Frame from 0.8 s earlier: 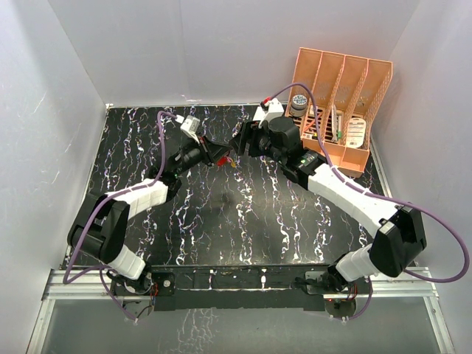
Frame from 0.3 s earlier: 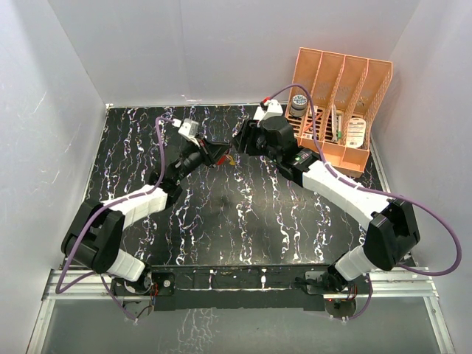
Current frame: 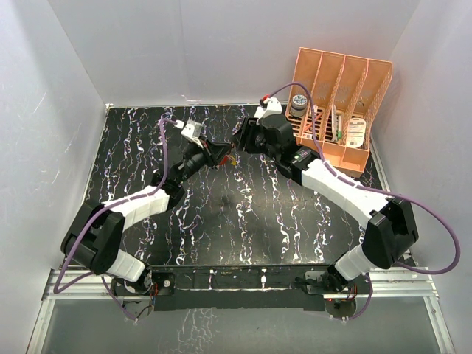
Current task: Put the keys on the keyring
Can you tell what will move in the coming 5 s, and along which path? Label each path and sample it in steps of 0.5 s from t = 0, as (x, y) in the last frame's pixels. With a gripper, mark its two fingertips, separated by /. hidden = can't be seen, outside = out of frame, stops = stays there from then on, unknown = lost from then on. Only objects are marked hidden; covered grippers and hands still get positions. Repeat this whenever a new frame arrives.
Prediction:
keyring with coloured keys: (229, 159) (229, 159) (230, 159) (230, 158) (234, 158) (234, 163) (237, 162) (227, 171) (219, 181) (219, 185) (227, 179)
robot's left gripper: (230, 145)/(231, 145) (231, 146)/(232, 146) (230, 145)/(231, 146) (229, 145)/(232, 147) (213, 142)/(233, 149) (186, 146)/(210, 150) (184, 148)/(208, 151) stops
robot's right gripper: (232, 138)/(243, 138) (232, 141)/(238, 141) (232, 141)/(234, 141) (232, 141)/(233, 141) (235, 141)/(237, 141) (240, 142)/(242, 142) (240, 149)/(242, 148) (240, 152)/(241, 152) (217, 174)/(218, 174) (219, 171)/(221, 171) (228, 164)/(242, 165)

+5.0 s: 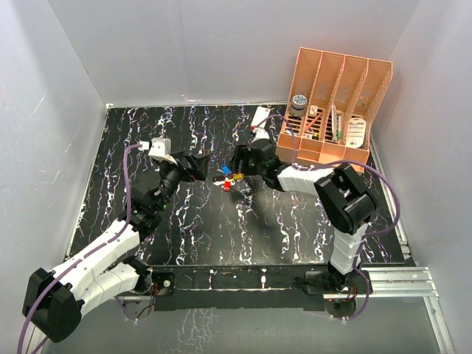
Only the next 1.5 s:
robot's left gripper: (184, 151)/(209, 153) (183, 143)/(208, 144) (182, 145)/(207, 145) (144, 155)/(168, 146)
robot's right gripper: (230, 164)/(245, 165) (257, 131)/(281, 136) (272, 131)/(297, 140) (285, 134)/(306, 149)

